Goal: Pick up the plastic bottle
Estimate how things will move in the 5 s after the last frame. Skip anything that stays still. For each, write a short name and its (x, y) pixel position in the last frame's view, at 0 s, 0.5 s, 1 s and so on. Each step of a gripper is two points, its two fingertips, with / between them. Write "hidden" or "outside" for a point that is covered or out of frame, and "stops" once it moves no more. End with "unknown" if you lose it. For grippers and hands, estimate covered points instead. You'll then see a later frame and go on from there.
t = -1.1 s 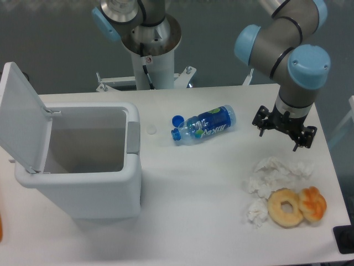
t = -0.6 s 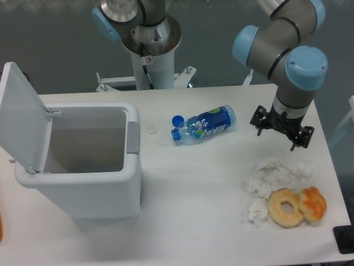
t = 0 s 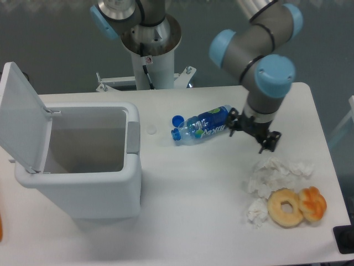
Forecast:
blue-labeled plastic bottle: (206, 125) (206, 125) (206, 125) (206, 125) (206, 125) (206, 125) (206, 125) (208, 125) (217, 126) (241, 130) (264, 136)
gripper: (261, 149)/(234, 134) (218, 157)/(196, 138) (193, 153)/(175, 132) (184, 148)/(169, 126) (183, 146)/(168, 124) (180, 145)/(168, 125) (183, 143)/(172, 126) (183, 141)/(176, 130) (192, 146)/(186, 139) (219, 153)/(213, 147) (246, 165)/(245, 164)

